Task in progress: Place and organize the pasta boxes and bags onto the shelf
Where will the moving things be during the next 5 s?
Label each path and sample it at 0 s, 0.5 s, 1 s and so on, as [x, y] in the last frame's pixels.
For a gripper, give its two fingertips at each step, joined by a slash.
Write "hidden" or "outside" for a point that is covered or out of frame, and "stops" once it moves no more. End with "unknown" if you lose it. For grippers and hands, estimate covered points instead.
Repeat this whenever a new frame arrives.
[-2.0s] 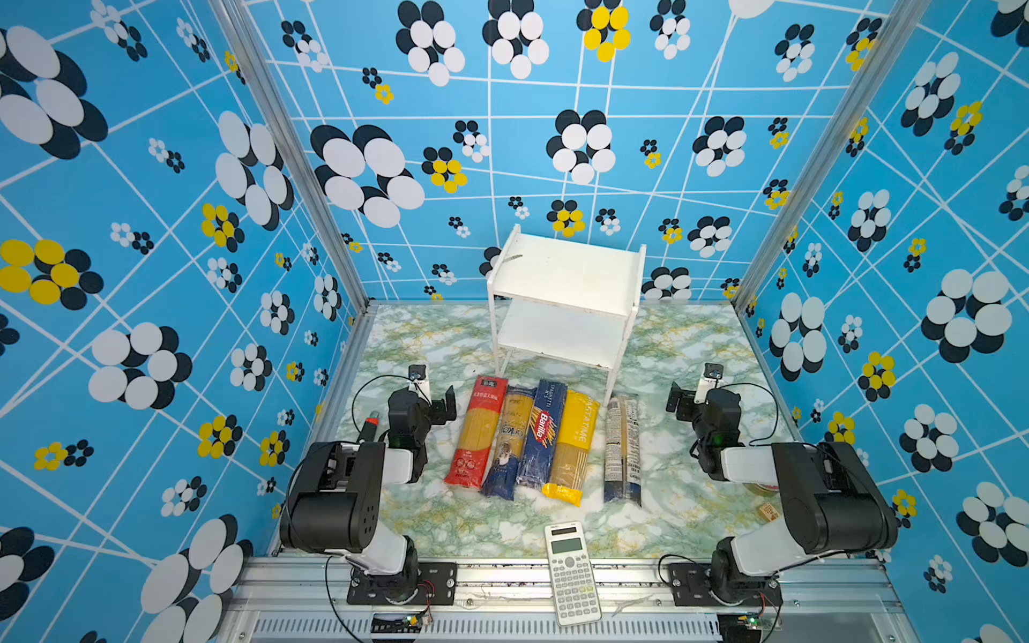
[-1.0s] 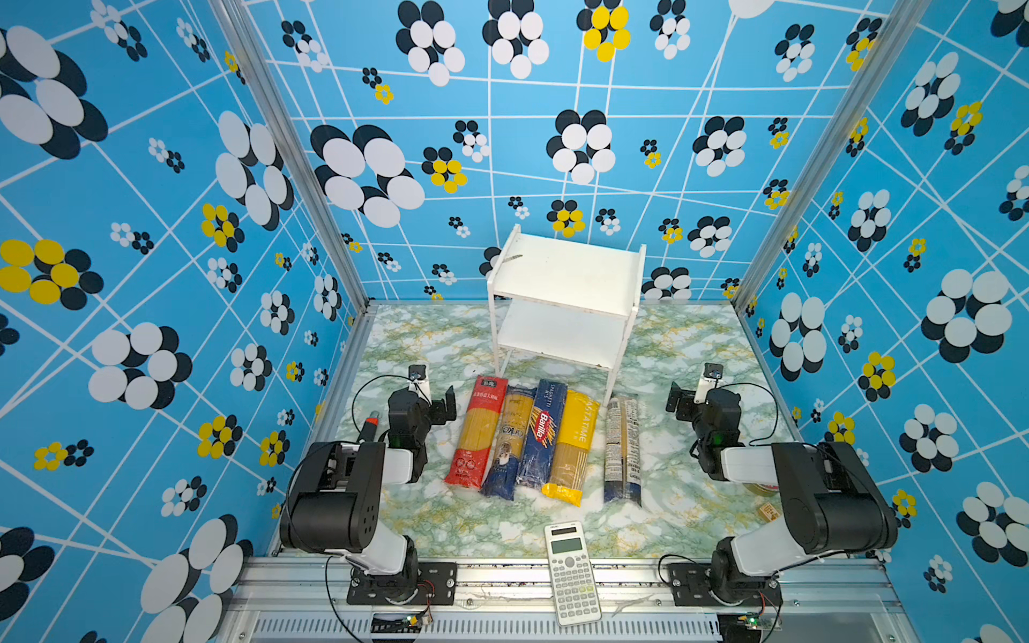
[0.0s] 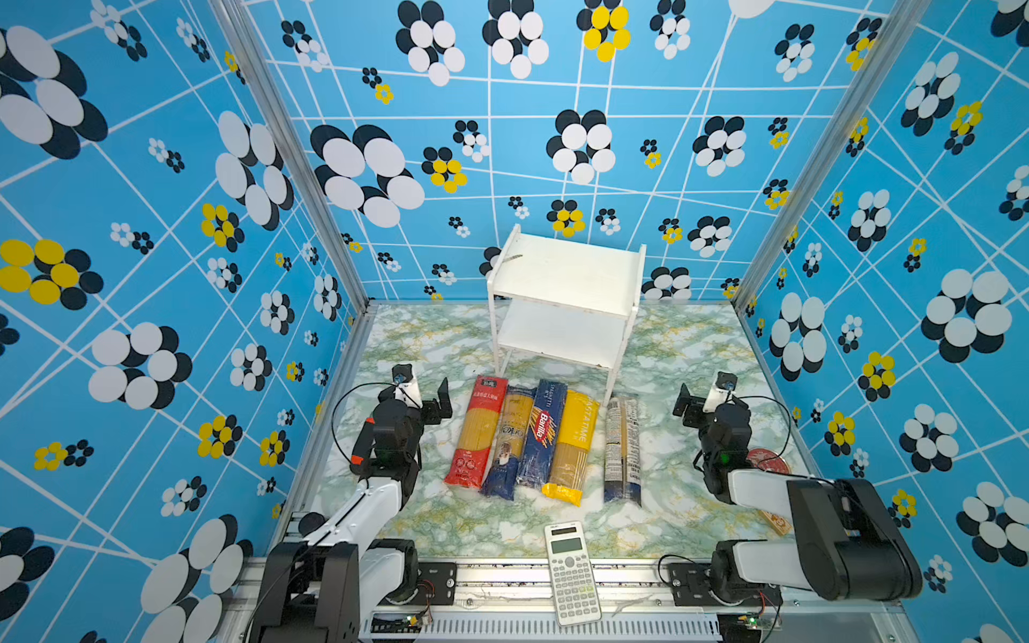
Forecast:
robot's left gripper: [406, 381]/[447, 381] [429, 392]/[469, 394] [443, 415]/[482, 417] [450, 433]/[487, 433] [452, 442]/[488, 440] [456, 447]/[491, 441] [449, 458]/[486, 451] [450, 468]/[488, 462] stops
robot's right gripper: [685, 385]/[726, 392] [690, 381]/[731, 391] [651, 408]/[688, 414] [593, 436]/[628, 430] [587, 431]/[624, 426] [589, 436]/[626, 432] [588, 439]/[625, 434] stops

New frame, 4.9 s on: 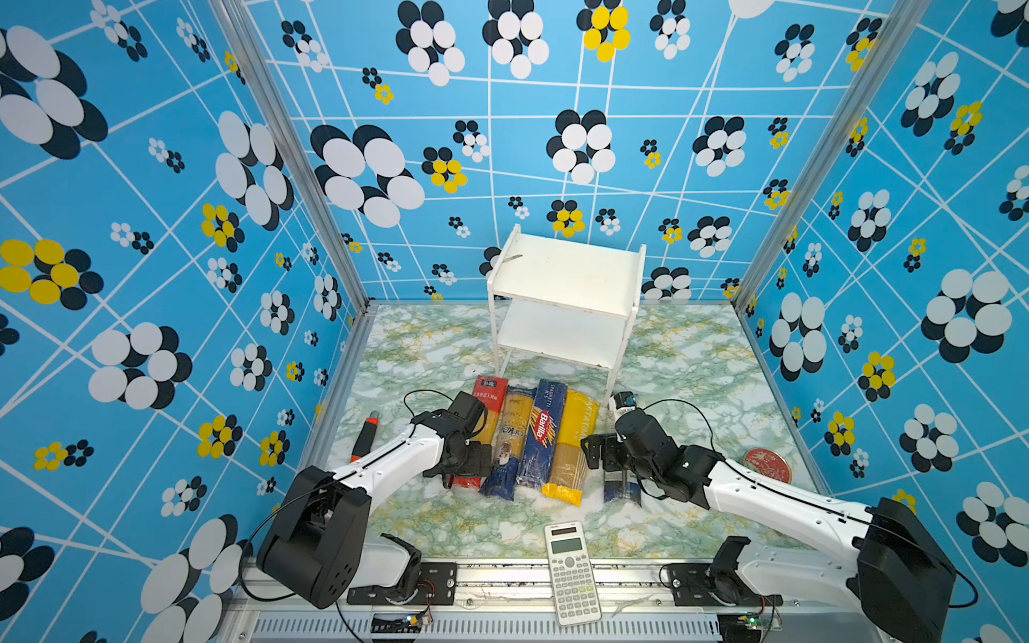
red spaghetti bag: [478, 431] [479, 431] [479, 431] [478, 429] [476, 432] [469, 422] [461, 408] [453, 387] [441, 334] [448, 274] [474, 215]
robot's left gripper: [443, 469]/[484, 469] [446, 470]/[487, 470] [451, 471]/[483, 472] [463, 466]/[474, 467] [465, 467]/[474, 467] [463, 465]/[473, 464] [458, 461]/[467, 459] [457, 435]/[465, 432] [444, 393]/[453, 391] [455, 337]/[463, 335] [485, 283]/[490, 280]

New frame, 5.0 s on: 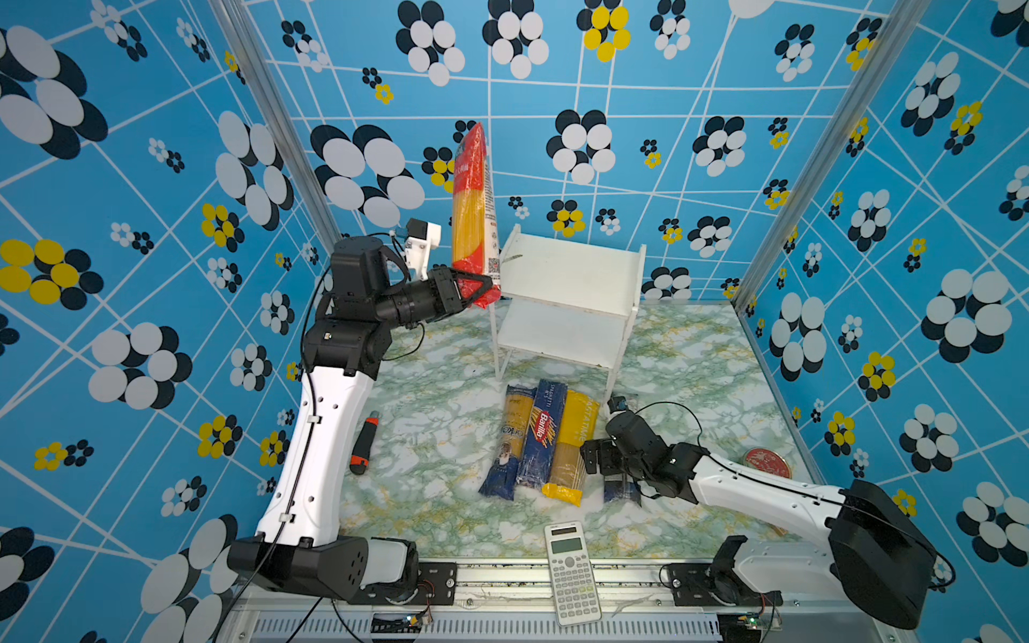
red spaghetti bag: [474, 215] [519, 196] [531, 222] [530, 237] [525, 242] [524, 243] [528, 252] [532, 254] [535, 256] stops
robot's left gripper: [485, 283]/[490, 280] [523, 260]/[527, 257] [535, 272]/[539, 267] [531, 285]/[536, 280] [523, 290]/[529, 286] [522, 289]/[528, 286] [520, 288]/[529, 283] [520, 284]/[529, 280] [518, 286]/[530, 283] [497, 285]/[533, 280] [487, 282]/[525, 277]
robot's right gripper: [581, 449]/[618, 443] [583, 449]/[620, 444] [588, 452]/[625, 448] [589, 452]/[626, 448] [589, 452]/[626, 448] [589, 452]/[626, 448] [590, 455]/[627, 451] [591, 455]/[628, 452] [595, 456]/[632, 452] [609, 455]/[647, 452] [612, 454]/[650, 452]

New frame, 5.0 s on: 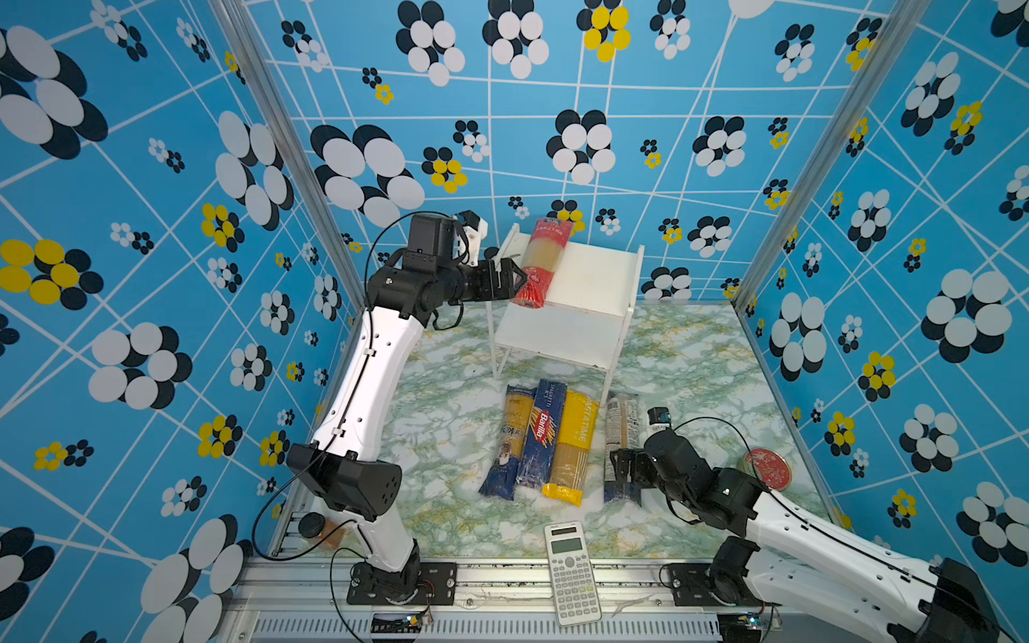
robot's left gripper: [487, 282]/[525, 277] [494, 281]/[530, 277] [478, 287]/[516, 284] [476, 309]/[513, 305] [477, 346]/[511, 342] [475, 381]/[509, 377] [478, 414]/[510, 407] [481, 441]/[516, 436] [477, 463]/[513, 459] [474, 472]/[512, 470] [466, 470]/[506, 470]
robot's right gripper: [612, 454]/[650, 452] [611, 455]/[650, 453] [608, 457]/[646, 455] [605, 460]/[642, 457] [603, 463]/[641, 460] [600, 464]/[638, 461] [595, 464]/[633, 461] [587, 459]/[624, 456] [585, 457]/[622, 454] [577, 453]/[614, 450] [577, 453]/[614, 450]

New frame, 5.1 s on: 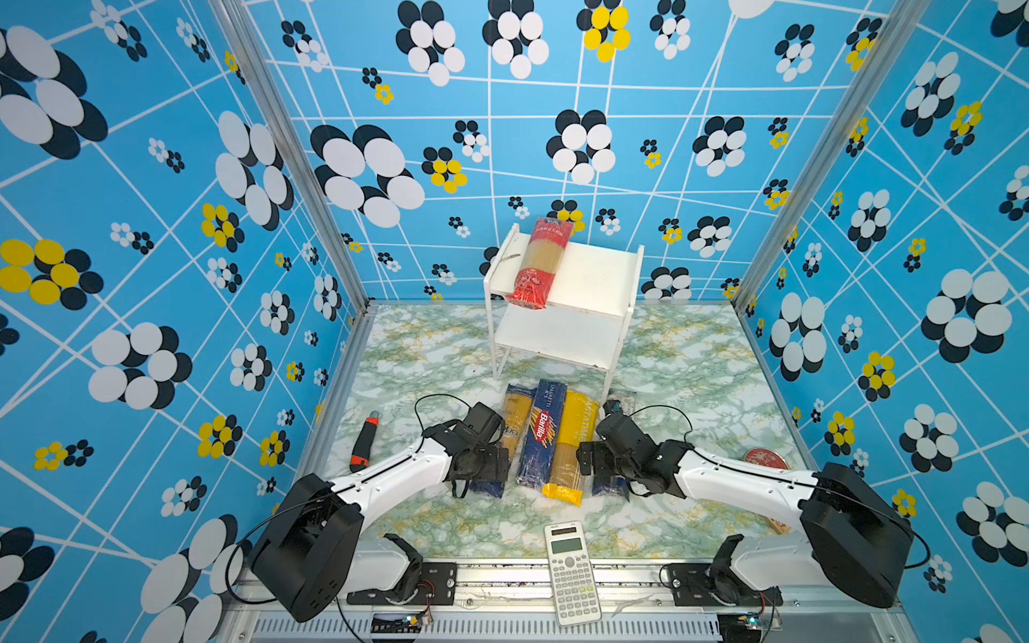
robot's left gripper: [461, 469]/[502, 470] [464, 463]/[504, 467] [471, 466]/[510, 471] [469, 469]/[509, 473] [466, 470]/[505, 473] [470, 471]/[503, 473] [479, 471]/[501, 473] [488, 468]/[499, 468] [488, 475]/[499, 476] [493, 479]/[504, 478] [503, 475]/[512, 473]

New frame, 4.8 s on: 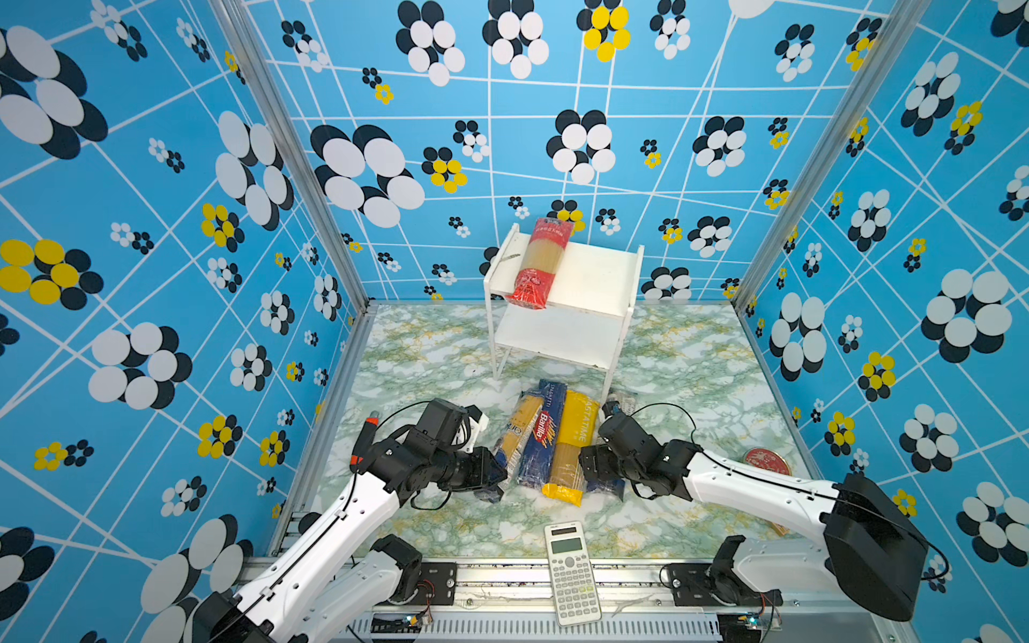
navy and yellow spaghetti bag: [516, 442] [527, 434] [535, 409] [543, 384] [553, 355] [570, 305] [584, 254] [581, 234] [596, 249] stops
robot's left gripper: [496, 476]/[506, 475] [510, 470]/[518, 467] [519, 450]/[525, 446] [527, 425]/[531, 422] [534, 407]/[536, 404] [549, 363]/[552, 360] [565, 312]/[568, 308] [566, 278]/[574, 274] [580, 293]/[591, 293] [576, 288]/[589, 289] [571, 295]/[584, 296]

